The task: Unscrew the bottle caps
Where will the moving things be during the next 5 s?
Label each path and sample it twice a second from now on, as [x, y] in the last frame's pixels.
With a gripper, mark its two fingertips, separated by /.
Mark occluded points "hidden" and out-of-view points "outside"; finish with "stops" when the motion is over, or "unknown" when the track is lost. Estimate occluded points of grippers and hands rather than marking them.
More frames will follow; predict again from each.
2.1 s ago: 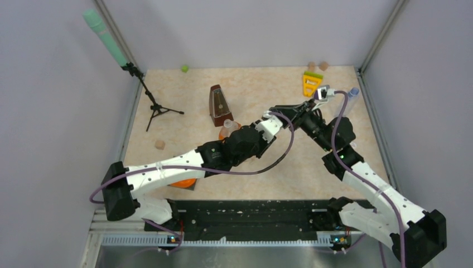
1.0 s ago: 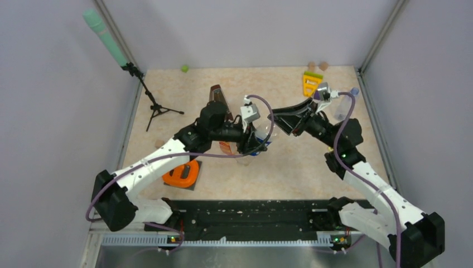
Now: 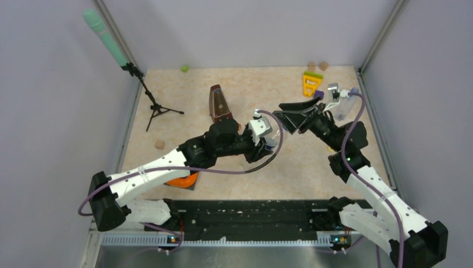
blue bottle cap: hidden hidden hidden [281, 121] [281, 118] [281, 115] [281, 116] [280, 123] [281, 116] [281, 111] [282, 112]
robot's left gripper: [269, 144]/[272, 151] [265, 138]/[269, 144] [267, 142]/[270, 148] [273, 153]/[272, 158] [273, 146]/[276, 152] [264, 135]/[269, 141] [265, 135]/[268, 141] [267, 151]/[266, 156] [269, 144]/[271, 150] [263, 133]/[268, 138] [264, 133]/[269, 138]
robot's right gripper: [274, 111]/[279, 104] [274, 108]/[276, 106] [273, 112]/[275, 108] [278, 122]/[277, 115] [280, 112]/[285, 104] [280, 110]/[285, 106] [278, 110]/[280, 107] [277, 124]/[277, 118] [279, 120]/[284, 104] [280, 108]/[287, 103] [280, 106]/[284, 103]

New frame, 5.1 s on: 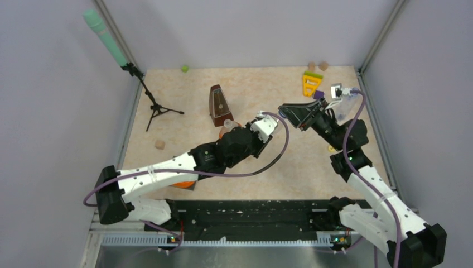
clear Pepsi bottle with blue label: [265, 136] [265, 136] [261, 142] [260, 144] [262, 139] [263, 138] [263, 136] [262, 137] [258, 145] [256, 153] [258, 146]
blue bottle cap: [282, 113] hidden hidden [283, 120] [283, 115] hidden hidden [283, 114] [280, 123] [282, 131] [282, 122]
robot's left gripper: [264, 133]/[269, 138] [264, 132]/[270, 137] [267, 138]/[269, 143] [267, 151]/[264, 155] [270, 138]/[272, 144] [265, 134]/[269, 140] [264, 132]/[269, 137] [265, 132]/[269, 137] [266, 145]/[265, 151] [266, 155]/[263, 160] [264, 140]/[264, 146]
robot's right gripper: [280, 106]/[283, 104] [280, 105]/[282, 104] [276, 112]/[278, 108] [279, 126]/[278, 119] [282, 118]/[284, 103] [282, 108]/[286, 100] [279, 106]/[283, 102] [280, 106]/[282, 103] [277, 121]/[277, 116] [278, 132]/[276, 125] [281, 125]/[282, 108]

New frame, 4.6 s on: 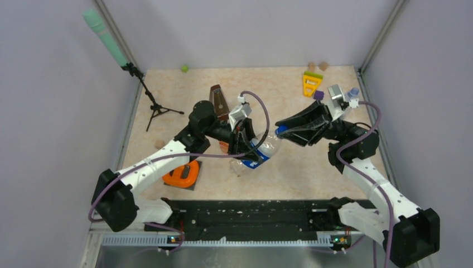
clear Pepsi bottle with blue label: [256, 153] [258, 143] [261, 136] [262, 136] [263, 135] [265, 133] [264, 132] [262, 131] [259, 139] [256, 149] [259, 147]
blue bottle cap: [281, 131] [282, 118] [283, 108] hidden hidden [282, 110] [281, 109] [281, 109] [282, 116] [284, 128] [287, 127]
robot's left gripper: [266, 154]/[263, 159] [266, 139]/[267, 145] [266, 132]/[270, 137] [266, 134]/[270, 139] [264, 132]/[268, 137] [263, 130]/[268, 135] [260, 128]/[266, 133] [260, 129]/[266, 133] [264, 137]/[265, 142] [262, 151]/[259, 155] [265, 148]/[262, 152]
robot's right gripper: [278, 131]/[276, 124] [280, 118]/[283, 104] [278, 107]/[282, 102] [280, 105]/[283, 101] [277, 105]/[280, 103] [278, 102]/[282, 100] [277, 102]/[281, 100] [277, 102]/[279, 101] [276, 110]/[277, 107] [281, 132]/[279, 125] [281, 128]/[279, 121]

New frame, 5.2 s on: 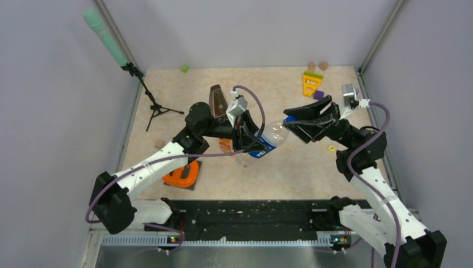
clear Pepsi bottle with blue label: [263, 144] [268, 143] [266, 131] [266, 128] [269, 129] [268, 128] [268, 128] [263, 129] [262, 138] [263, 148] [263, 151]
blue bottle cap: [290, 121] [295, 127] [286, 110] [284, 111] [287, 113] [286, 112] [285, 111] [286, 112] [290, 120] [293, 135] [294, 141]
robot's left gripper: [271, 142]/[270, 148] [273, 142]/[276, 148] [264, 128]/[268, 134] [260, 128]/[265, 134] [262, 129]/[267, 134] [262, 128]/[267, 133] [262, 128]/[268, 133] [264, 128]/[269, 133] [267, 134]/[266, 138] [269, 146]/[265, 149] [268, 151]/[264, 155]
robot's right gripper: [284, 120]/[284, 110] [286, 108]/[290, 98] [285, 104]/[292, 101] [283, 104]/[289, 103] [283, 101]/[285, 101] [283, 102]/[285, 101] [282, 102]/[284, 102] [282, 102]/[284, 102] [285, 115]/[285, 109] [287, 137]/[286, 128] [286, 151]/[285, 141]

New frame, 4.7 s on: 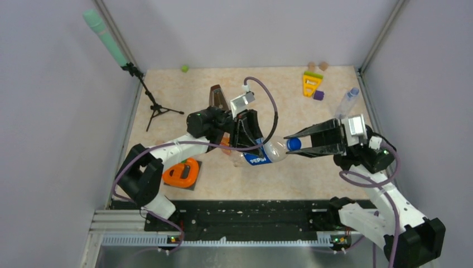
clear Pepsi bottle with blue label: [263, 153] [262, 149] [265, 144] [268, 138] [272, 133] [279, 134] [283, 137] [282, 137] [283, 134] [285, 135] [286, 136]
blue bottle cap: [293, 144] [295, 138] [300, 166] [306, 193] [308, 204] stops
robot's left gripper: [268, 150]/[264, 154] [269, 148]/[265, 152] [267, 134]/[267, 140] [256, 132]/[260, 136] [271, 135]/[275, 139] [279, 128]/[283, 133] [285, 136]/[289, 141] [284, 134]/[288, 139] [275, 132]/[289, 148] [272, 129]/[286, 146] [270, 133]/[284, 150]
robot's right gripper: [287, 149]/[285, 139] [287, 144]/[287, 134] [290, 122]/[298, 98] [303, 103]/[319, 105] [316, 126]/[335, 133] [303, 152]/[322, 158] [292, 122]/[308, 129] [293, 117]/[298, 118] [290, 112]/[296, 112] [286, 117]/[293, 115] [284, 120]/[299, 115]

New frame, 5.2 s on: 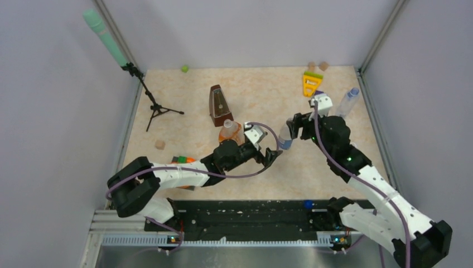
blue bottle cap: [308, 204] [308, 204] [308, 204] [308, 204] [308, 204] [308, 204] [306, 201] [300, 192] [293, 184] stops
robot's left gripper: [268, 134]/[282, 151] [262, 132]/[277, 148] [253, 126]/[271, 142] [252, 127]/[269, 143] [258, 132]/[273, 150] [257, 132]/[272, 149] [256, 131]/[272, 148] [255, 131]/[271, 148] [249, 129]/[266, 144] [243, 119]/[262, 135] [183, 85]/[207, 86]
robot's right gripper: [288, 121]/[304, 116] [306, 133]/[324, 134] [306, 191]/[321, 193] [298, 200]/[314, 203] [302, 202]/[316, 206] [303, 202]/[313, 205] [304, 203]/[311, 205] [299, 194]/[305, 196] [286, 180]/[299, 182] [294, 150]/[311, 153] [333, 99]/[353, 108]

